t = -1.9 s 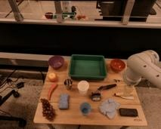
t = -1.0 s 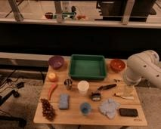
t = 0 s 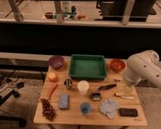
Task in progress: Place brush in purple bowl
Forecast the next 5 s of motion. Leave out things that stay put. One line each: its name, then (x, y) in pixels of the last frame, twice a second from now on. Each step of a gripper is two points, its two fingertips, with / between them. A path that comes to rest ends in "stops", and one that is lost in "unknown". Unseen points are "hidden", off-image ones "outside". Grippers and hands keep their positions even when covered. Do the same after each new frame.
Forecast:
robot's right gripper: (126, 95)/(121, 76) (123, 97)/(118, 79) (109, 99)/(104, 81) (105, 97)/(100, 80) (103, 96)/(98, 80) (102, 94)/(98, 80) (105, 91)/(101, 77) (108, 89)/(106, 75) (111, 90)/(108, 76) (110, 92)/(107, 78) (111, 92)/(108, 78)

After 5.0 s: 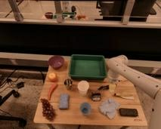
black-handled dish brush: (102, 92) (102, 92) (102, 92) (102, 92) (102, 93) (100, 93) (100, 94) (101, 92) (103, 88) (103, 86) (101, 84)
robot's right gripper: (111, 92)/(108, 78) (112, 93)/(110, 80) (113, 94)/(111, 82) (111, 95)/(108, 82) (110, 92)/(108, 86) (109, 92)/(108, 89) (108, 91)/(107, 88) (109, 89)/(108, 85) (110, 83)/(110, 80) (111, 80)/(110, 75) (110, 79)/(109, 75)

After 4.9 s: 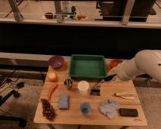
black-handled dish brush: (102, 84) (95, 84) (84, 79) (83, 79) (82, 77) (76, 68) (70, 60) (63, 54) (63, 53) (62, 52) (59, 52)
robot's right gripper: (110, 79)/(109, 75) (104, 79)/(103, 73) (92, 73)/(91, 68) (92, 73)/(91, 68) (91, 72)/(90, 67) (87, 61)/(86, 56) (78, 56)/(77, 51) (70, 50)/(70, 46) (70, 48)/(70, 44) (69, 48)/(68, 44) (63, 50)/(61, 46)

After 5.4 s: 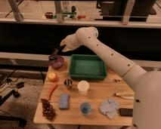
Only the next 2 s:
robot's right gripper: (62, 48)/(61, 45) (61, 47)/(59, 44) (59, 48)/(58, 45) (59, 49)/(57, 46) (58, 48)/(56, 45)

